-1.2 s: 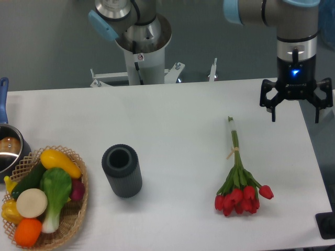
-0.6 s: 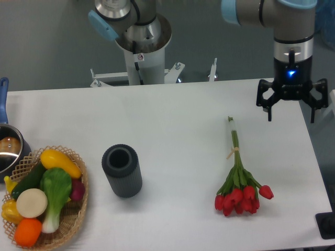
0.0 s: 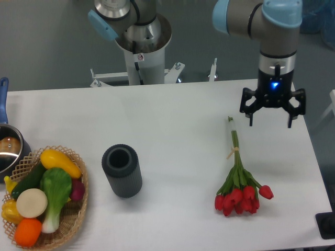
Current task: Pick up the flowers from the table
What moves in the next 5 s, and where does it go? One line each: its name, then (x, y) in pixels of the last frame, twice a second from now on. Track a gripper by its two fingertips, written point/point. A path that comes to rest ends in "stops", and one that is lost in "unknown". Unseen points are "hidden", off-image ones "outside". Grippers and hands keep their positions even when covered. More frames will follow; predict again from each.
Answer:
bouquet of red tulips: (240, 184) (240, 184) (240, 184) (240, 184) (240, 184) (240, 184) (240, 184) (240, 184) (236, 184) (239, 186) (254, 193)
gripper: (289, 125)/(254, 123) (265, 131)/(234, 128) (260, 140)/(231, 139) (255, 146)/(227, 144) (250, 152)/(224, 150) (249, 158)/(222, 154) (246, 161)/(220, 156) (243, 161)/(221, 157) (236, 161)/(227, 160) (235, 161)/(232, 161) (255, 166)/(252, 166)

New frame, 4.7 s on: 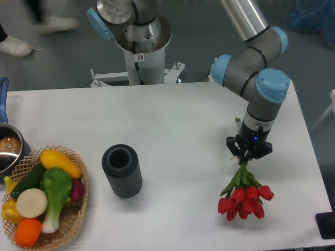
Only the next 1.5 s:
bouquet of red tulips: (243, 188) (262, 197) (272, 200) (285, 185)
gripper: (242, 162)/(239, 161) (263, 170)/(259, 169) (269, 176)/(265, 175) (278, 165)/(273, 164)

